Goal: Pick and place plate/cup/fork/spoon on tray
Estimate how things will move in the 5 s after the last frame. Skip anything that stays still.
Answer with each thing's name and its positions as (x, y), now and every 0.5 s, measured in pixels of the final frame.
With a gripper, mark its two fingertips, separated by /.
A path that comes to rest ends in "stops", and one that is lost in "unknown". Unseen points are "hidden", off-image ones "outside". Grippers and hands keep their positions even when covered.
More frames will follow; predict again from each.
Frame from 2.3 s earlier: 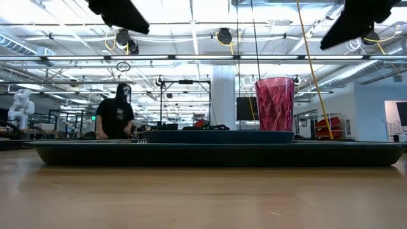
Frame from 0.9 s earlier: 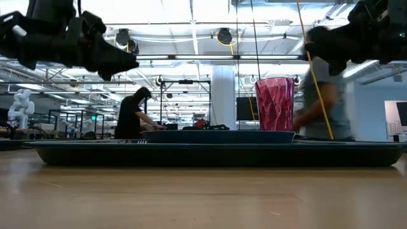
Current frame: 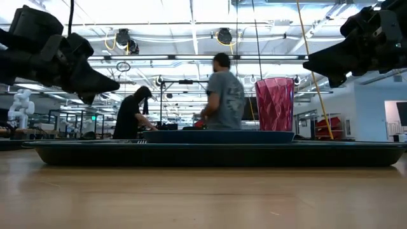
robot's left gripper: (120, 87)/(120, 85) (106, 83)/(106, 83) stops
robot's right gripper: (309, 72)/(305, 78) (311, 78)/(307, 83) (313, 79)/(308, 85) (320, 74)/(319, 74) (322, 67)/(322, 67) (321, 60)/(321, 60) (317, 62)/(317, 62) stops

